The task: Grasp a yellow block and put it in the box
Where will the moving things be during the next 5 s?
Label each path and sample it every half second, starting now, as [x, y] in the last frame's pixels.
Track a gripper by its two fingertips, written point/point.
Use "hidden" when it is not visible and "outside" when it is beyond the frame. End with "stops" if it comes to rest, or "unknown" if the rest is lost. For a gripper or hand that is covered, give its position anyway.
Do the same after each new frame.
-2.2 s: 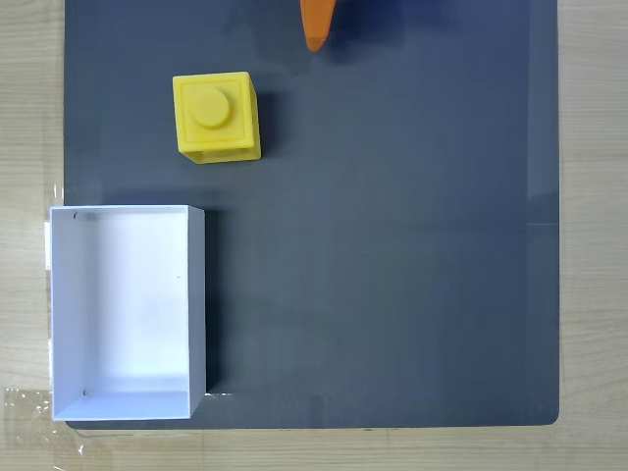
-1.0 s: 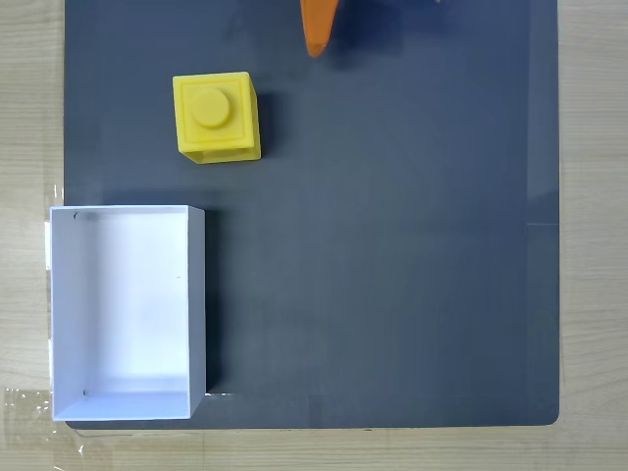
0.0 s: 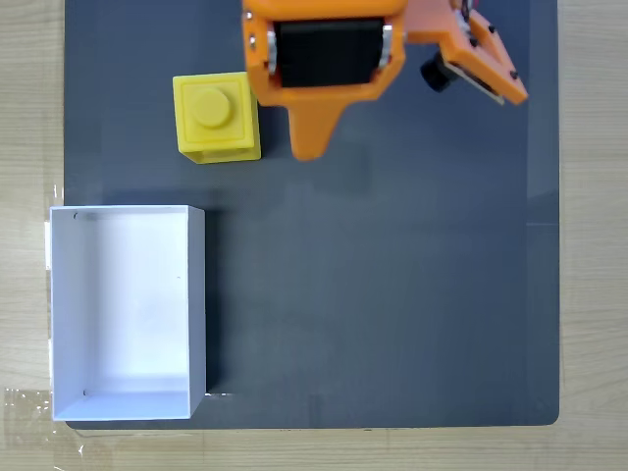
yellow block: [217, 118] [217, 118] [217, 118] [217, 118] [217, 118] [217, 118] [217, 118] [245, 142] [280, 172] [315, 202] [305, 211]
gripper: [308, 143]/[309, 146] [229, 70]/[256, 150] [177, 70]/[217, 150] [156, 37]/[223, 137] [183, 28]/[238, 126] [195, 54]/[237, 152] [203, 74]/[241, 165] [215, 86]/[235, 144] [230, 94]/[255, 149] [282, 194]/[316, 247] [287, 182]/[317, 237]

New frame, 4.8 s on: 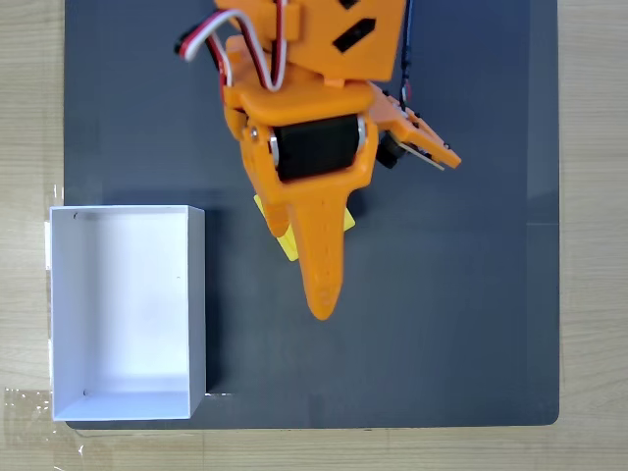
yellow block: [305, 211] [305, 211] [305, 211] [305, 211] [305, 211] [304, 210] [299, 206] [283, 281] [110, 334] [100, 318] [113, 318]
gripper: [282, 233]/[315, 288] [284, 121]/[309, 179] [278, 146]/[315, 238] [300, 175]/[339, 257] [306, 187]/[346, 266] [306, 192]/[334, 248] [306, 199]/[320, 228] [310, 278]/[326, 312] [116, 314]/[101, 354] [125, 309]/[113, 345] [130, 313]/[118, 348]

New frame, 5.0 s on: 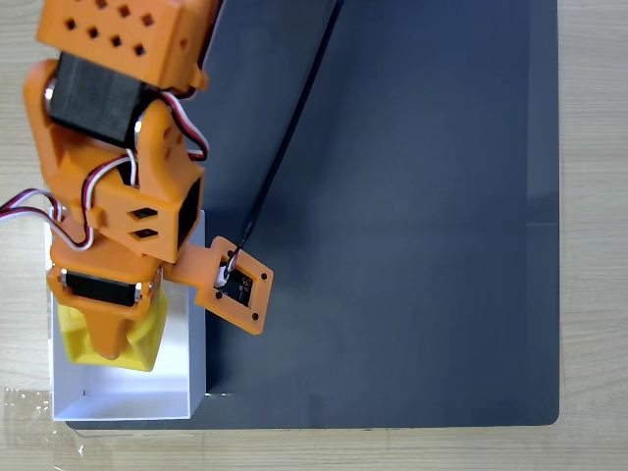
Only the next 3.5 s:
yellow block: [113, 318] [135, 336] stops
gripper: [130, 313]/[118, 348] [124, 311]/[97, 387] [126, 312]/[100, 389] [196, 147]/[195, 151] [308, 49]/[309, 50] stops

